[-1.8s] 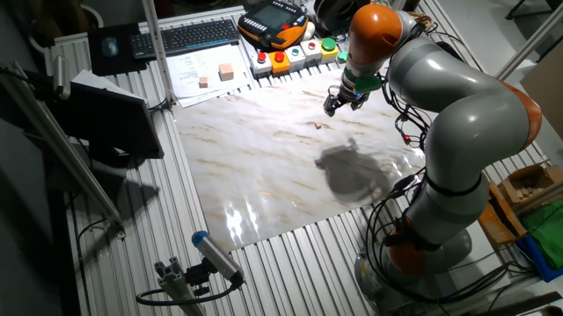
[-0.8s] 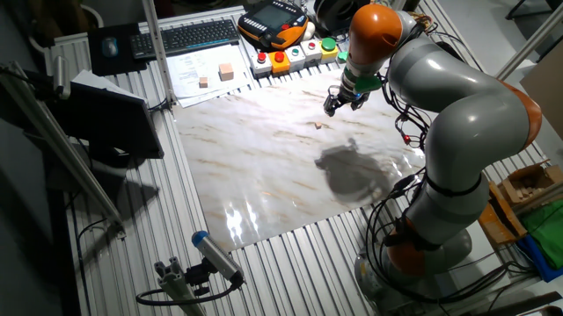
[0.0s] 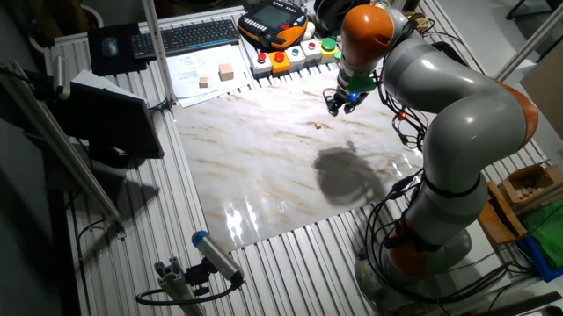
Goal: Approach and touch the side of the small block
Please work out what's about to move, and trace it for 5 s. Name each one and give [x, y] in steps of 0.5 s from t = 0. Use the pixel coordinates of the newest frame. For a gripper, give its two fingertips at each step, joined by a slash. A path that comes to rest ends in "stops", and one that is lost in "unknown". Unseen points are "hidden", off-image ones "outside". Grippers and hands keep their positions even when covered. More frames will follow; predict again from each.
gripper: [334, 113]/[343, 112] [338, 113]/[338, 113] [336, 115]/[336, 115] [332, 120]/[332, 120] [327, 125]/[327, 125] [326, 127]/[326, 127] stops

